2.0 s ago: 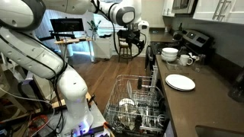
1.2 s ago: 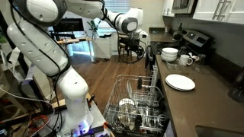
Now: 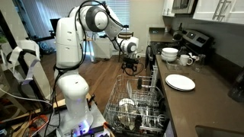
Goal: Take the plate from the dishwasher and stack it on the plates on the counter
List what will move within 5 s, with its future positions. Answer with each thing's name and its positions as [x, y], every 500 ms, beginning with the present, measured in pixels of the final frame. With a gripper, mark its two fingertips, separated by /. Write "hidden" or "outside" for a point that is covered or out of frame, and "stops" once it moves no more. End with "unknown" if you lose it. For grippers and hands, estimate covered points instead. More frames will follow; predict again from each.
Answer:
gripper: [132, 75]/[124, 73] [133, 81]/[125, 79] [134, 81]/[126, 80] [135, 82]/[127, 82] [133, 85]/[128, 84] [132, 85]/[129, 84] [131, 84]/[130, 84] [130, 83]/[130, 83] [130, 80]/[130, 80] [130, 82]/[130, 81] [131, 84]/[129, 83]

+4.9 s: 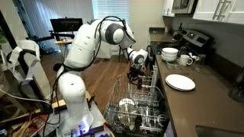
gripper: [130, 83]/[129, 83] [133, 84]/[128, 82] [132, 83]/[126, 80] [131, 83]/[126, 81] [129, 84]/[127, 83] [129, 83]/[128, 83] [129, 82]/[128, 81] [127, 75]/[127, 74] [130, 75]/[126, 74] [133, 78]/[125, 76] [132, 81]/[125, 79]

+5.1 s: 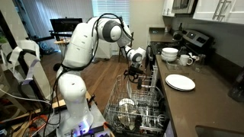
white plate: [129, 89] [129, 89] [129, 89] [130, 89] [130, 89] [130, 89] [131, 87] [131, 84] [131, 78] [131, 73] [134, 74]
gripper: [132, 82]/[125, 79] [133, 84]/[126, 81] [133, 85]/[127, 83] [132, 85]/[129, 84] [131, 84]/[130, 84] [130, 84]/[130, 83] [131, 81]/[131, 81] [132, 78]/[132, 78] [131, 72]/[130, 72] [129, 68]/[129, 68] [131, 68]/[131, 68]

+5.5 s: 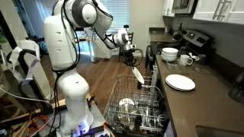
white plate: [138, 75] [138, 76] [140, 72] [143, 71] [146, 70] [149, 69] [152, 70] [157, 70] [164, 72] [164, 74] [165, 76]
gripper: [133, 69]/[133, 69] [133, 70]/[133, 70] [134, 68]/[133, 68] [136, 65]/[136, 65] [138, 64]/[138, 65] [140, 66]/[140, 67] [142, 68]/[142, 69] [148, 67]/[148, 67] [156, 69]/[155, 70] [156, 71]/[155, 71] [156, 73]/[156, 73]

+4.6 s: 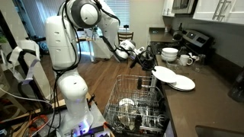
white plate: [164, 74] [166, 77] [172, 78] [175, 78] [179, 79] [179, 79] [179, 80] [179, 80] [176, 79] stops
gripper: [156, 71]/[155, 71] [157, 73]/[156, 74] [162, 74]/[162, 75] [165, 75]/[165, 75] [169, 75]/[169, 76] [170, 76]/[169, 77] [172, 75]/[168, 78] [173, 76]/[168, 79] [173, 75]/[166, 79] [172, 76]/[165, 79] [173, 77]/[166, 81]

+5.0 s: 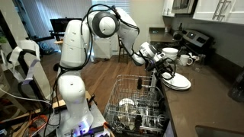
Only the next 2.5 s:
gripper: [173, 77]/[166, 81] [175, 78]/[167, 82] [176, 76]/[167, 80] [175, 74]/[165, 78] [172, 76]/[163, 79] [167, 68]/[157, 71]

